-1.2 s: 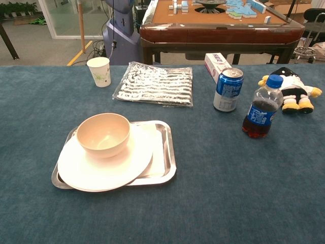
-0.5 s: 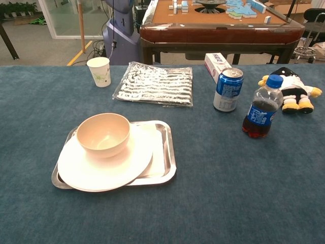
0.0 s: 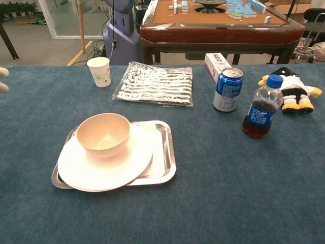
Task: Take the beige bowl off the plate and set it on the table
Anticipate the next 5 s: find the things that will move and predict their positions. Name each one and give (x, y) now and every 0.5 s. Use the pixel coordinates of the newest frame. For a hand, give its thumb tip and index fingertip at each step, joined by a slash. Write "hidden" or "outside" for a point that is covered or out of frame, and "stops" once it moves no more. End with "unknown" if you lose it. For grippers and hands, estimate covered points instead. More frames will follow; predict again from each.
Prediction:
beige bowl: (103, 135) (103, 135) (103, 135) (103, 135) (103, 135) (103, 135) (103, 135) (103, 135) (102, 136) (99, 137) (93, 134)
white robot hand: (0, 140)/(8, 90) (9, 148)/(45, 108) (51, 150)/(88, 123) (79, 147)/(109, 126) (84, 144)/(112, 125) (85, 148)/(111, 129) (85, 155)/(109, 137) (88, 160)/(104, 146) (91, 161)/(96, 152) (92, 157)/(90, 151) (89, 150)/(84, 142)

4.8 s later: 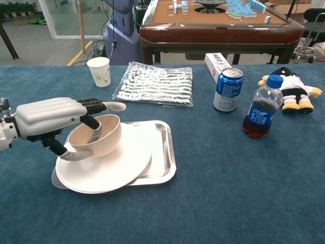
beige bowl: (95, 136) (88, 131) (87, 118) (93, 104) (91, 97) (93, 100) (97, 106) stops
white robot hand: (91, 153)/(87, 146) (84, 144)/(80, 135) (83, 130)/(78, 122) (89, 115)/(84, 106) (88, 105)/(85, 97) (90, 107)/(87, 100) (94, 117)/(99, 107) (93, 121)/(116, 102) (72, 110)/(104, 79) (40, 99)/(73, 60) outside

